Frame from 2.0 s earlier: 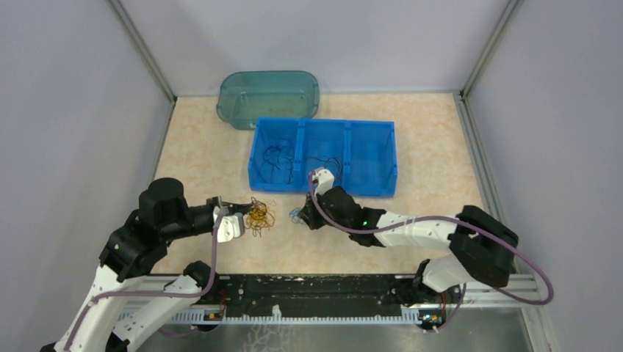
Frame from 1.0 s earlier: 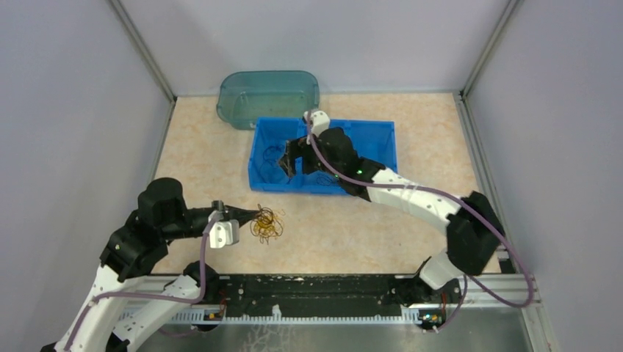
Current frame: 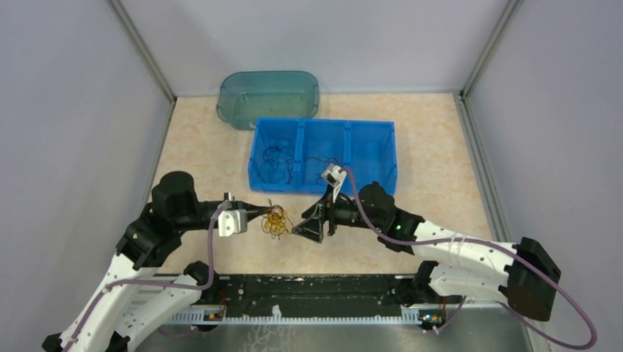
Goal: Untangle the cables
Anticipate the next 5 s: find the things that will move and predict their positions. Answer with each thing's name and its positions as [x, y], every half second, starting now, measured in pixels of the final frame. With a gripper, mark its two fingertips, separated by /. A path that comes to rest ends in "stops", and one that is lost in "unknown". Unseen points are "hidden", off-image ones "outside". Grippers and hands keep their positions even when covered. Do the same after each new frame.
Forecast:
thin brown cable: [276, 221] [278, 213] [279, 206] [280, 210] [315, 207] [306, 221] [288, 224] [286, 224] [292, 207] [290, 194] [286, 188]
thin brown cable: [277, 223] [279, 216] [281, 209] [281, 215] [317, 212] [308, 233] [291, 241] [288, 238] [295, 217] [288, 210] [284, 216]
thin yellow cable: [275, 224] [279, 217] [282, 210] [280, 221] [324, 217] [308, 235] [281, 240] [283, 245] [293, 223] [286, 216] [276, 222]
yellow cable bundle: [275, 224] [279, 217] [282, 210] [280, 221] [324, 217] [308, 235] [281, 240] [283, 245] [293, 223] [286, 216] [276, 222]
robot's left gripper: [271, 211]/[271, 211] [272, 203]/[272, 203] [272, 196]/[272, 196] [266, 203]/[266, 203] [267, 219]/[263, 254] [284, 182]/[290, 216] [292, 194]/[294, 220] [292, 194]/[292, 194] [287, 184]/[287, 184] [286, 177]/[286, 177] [285, 175]/[285, 175]
robot's right gripper: [292, 229]/[301, 215] [293, 235]/[305, 218] [276, 211]/[281, 205] [325, 178]/[325, 177] [316, 170]/[316, 170] [294, 184]/[294, 183] [280, 170]/[281, 170] [279, 173]/[279, 173] [296, 203]/[311, 182] [285, 213]/[300, 191] [264, 203]/[275, 187]

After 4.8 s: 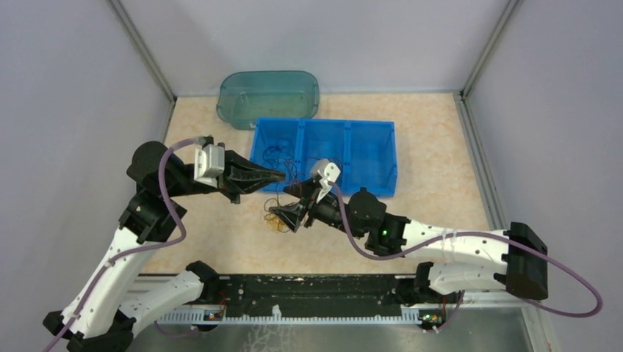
thin brown cable: [285, 190] [288, 186] [286, 175] [257, 133] [227, 84] [226, 65] [293, 141] [318, 147] [326, 154] [327, 163] [325, 169]
thin brown cable: [277, 212] [299, 226] [316, 236] [314, 231] [312, 230] [313, 241] stops
thin yellow cable: [276, 222] hidden hidden hidden hidden [313, 256] stops
yellow cable bundle: [276, 222] hidden hidden hidden hidden [313, 256] stops
robot's left gripper: [285, 175]/[285, 175] [285, 171]/[285, 171] [281, 153]/[281, 153] [256, 95]/[256, 95] outside [165, 27]/[165, 27] [284, 111]/[284, 111] [312, 115]/[312, 115] [319, 110]/[319, 110] [313, 122]/[321, 142] [298, 130]/[307, 159]
robot's right gripper: [270, 207]/[282, 189] [270, 203]/[276, 195] [284, 219]/[289, 214] [291, 229]/[300, 221] [299, 237]/[311, 227] [296, 227]/[313, 212] [320, 194]/[341, 186] [354, 177]/[376, 178] [360, 174]/[382, 176] [358, 176]/[380, 176] [330, 199]/[349, 193]

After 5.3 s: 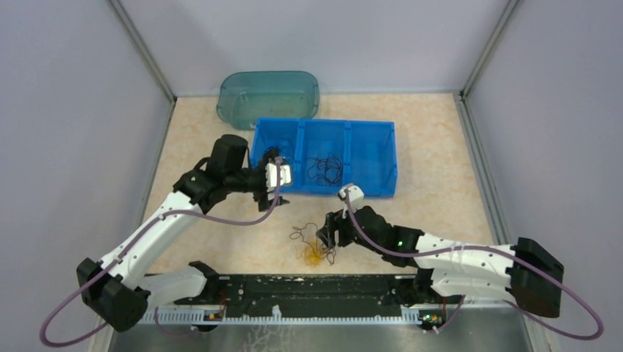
thin brown cable: [313, 242] [313, 242] [297, 221] [295, 224] [293, 224] [294, 212] [295, 215] [289, 204] [286, 187] [275, 175] [267, 165]
thin yellow cable: [312, 254] [312, 254] [306, 227] [302, 231] [298, 232] [291, 227] [293, 231] [287, 235] [289, 236] hidden [287, 216]
yellow cable bundle: [312, 254] [312, 254] [306, 227] [302, 231] [298, 232] [291, 227] [293, 231] [287, 235] [289, 236] hidden [287, 216]
robot's left gripper: [286, 172]/[289, 201] [280, 184]/[283, 214] [282, 191]/[285, 222] [288, 201]/[289, 217] [290, 202]/[290, 202] [297, 184]/[297, 184] [297, 181]/[297, 181] [295, 156]/[295, 156] [284, 138]/[284, 138] [264, 117]/[264, 117] [239, 97]/[239, 97]
robot's right gripper: [317, 232]/[332, 224] [313, 231]/[315, 230] [300, 211]/[300, 210] [292, 213]/[293, 213] [288, 214]/[290, 212] [277, 212]/[281, 206] [273, 213]/[275, 208] [274, 221]/[275, 218] [278, 229]/[280, 226] [288, 242]/[293, 239] [291, 246]/[297, 241]

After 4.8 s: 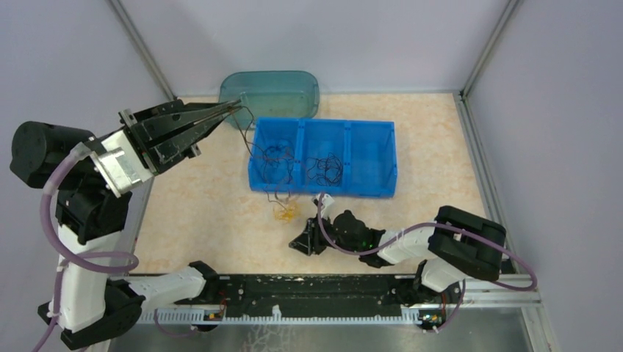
thin brown cable: [267, 163] [267, 170] [267, 174] [264, 168] [249, 172] [295, 162] [322, 159] [327, 162] stops
thin yellow cable: [286, 210] [290, 229] [290, 246] [274, 252] [274, 258] stops
yellow cable bundle: [286, 210] [290, 229] [290, 246] [274, 252] [274, 258] stops
robot's left gripper: [242, 102]/[242, 102] [249, 112]/[249, 112] [251, 114]/[251, 114] [247, 107]/[247, 107] [211, 89]/[211, 89] [284, 108]/[284, 108] [319, 103]/[319, 103] [328, 110]/[328, 110] [324, 105]/[330, 129] [324, 108]/[328, 132] [272, 153]/[278, 184]
robot's right gripper: [289, 244]/[294, 241] [285, 231]/[296, 213] [263, 231]/[274, 210] [258, 232]/[262, 227] [267, 241]/[272, 237] [305, 198]/[317, 194] [352, 190]/[369, 192] [358, 186]/[376, 189] [356, 187]/[374, 189] [351, 188]/[370, 190] [299, 220]/[313, 209]

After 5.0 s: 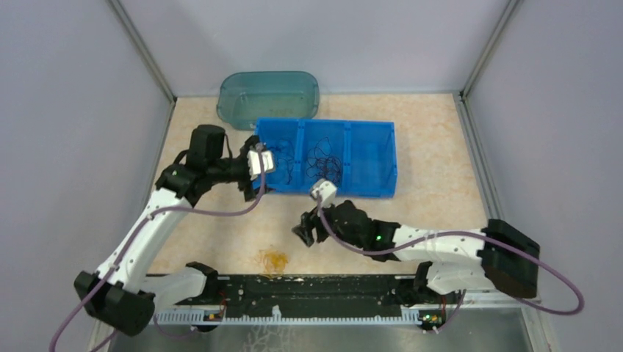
thin yellow cable: [274, 260] [274, 260] [279, 253] [287, 235] [290, 220] [290, 217] [288, 201] [286, 224] [286, 230] [277, 231] [279, 221]
yellow cable bundle: [274, 260] [274, 260] [280, 253] [289, 238] [291, 224] [292, 221] [290, 203] [288, 232] [288, 239] [276, 243] [278, 236]
robot's left gripper: [269, 158]/[275, 189] [257, 173]/[263, 204] [255, 179]/[260, 211] [265, 205]/[266, 232] [273, 203]/[278, 224] [276, 201]/[277, 207] [278, 196]/[278, 196] [281, 208]/[281, 208] [282, 209]/[282, 209] [285, 201]/[285, 201] [289, 192]/[289, 192]
robot's right gripper: [293, 227]/[307, 215] [269, 257]/[275, 246] [275, 247]/[275, 246] [293, 233]/[293, 233] [296, 214]/[296, 213] [295, 214]/[295, 214] [291, 220]/[305, 208] [295, 199]/[310, 185] [280, 215]/[290, 200] [272, 221]/[280, 206] [266, 216]/[273, 203]

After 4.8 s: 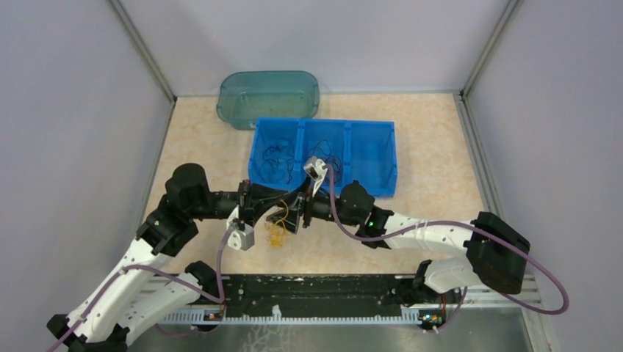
thin yellow cable: [278, 225] [281, 213] [281, 205] [281, 211] [278, 210] [280, 202] [277, 191] [271, 178] [270, 170] [295, 175] [335, 164]
yellow cable bundle: [276, 237] [280, 234] [280, 226] [284, 237] [282, 235] [295, 236] [294, 239] [286, 240] [301, 251] stops
robot's left gripper: [288, 196]/[288, 196] [285, 174]/[285, 174] [281, 160]/[281, 160] [278, 171]/[278, 171] [280, 175]/[280, 175] [280, 172]/[280, 172] [272, 159]/[272, 159] [268, 142]/[268, 142] [248, 117]/[248, 117] [291, 139]/[291, 139] [340, 127]/[340, 127]
robot's right gripper: [267, 217]/[274, 204] [278, 220]/[286, 210] [284, 221]/[293, 213] [298, 217]/[312, 205] [285, 220]/[299, 199] [262, 215]/[271, 198] [270, 216]/[274, 211] [272, 226]/[276, 221] [280, 234]/[288, 227] [315, 186]/[336, 181] [380, 165]/[401, 172]

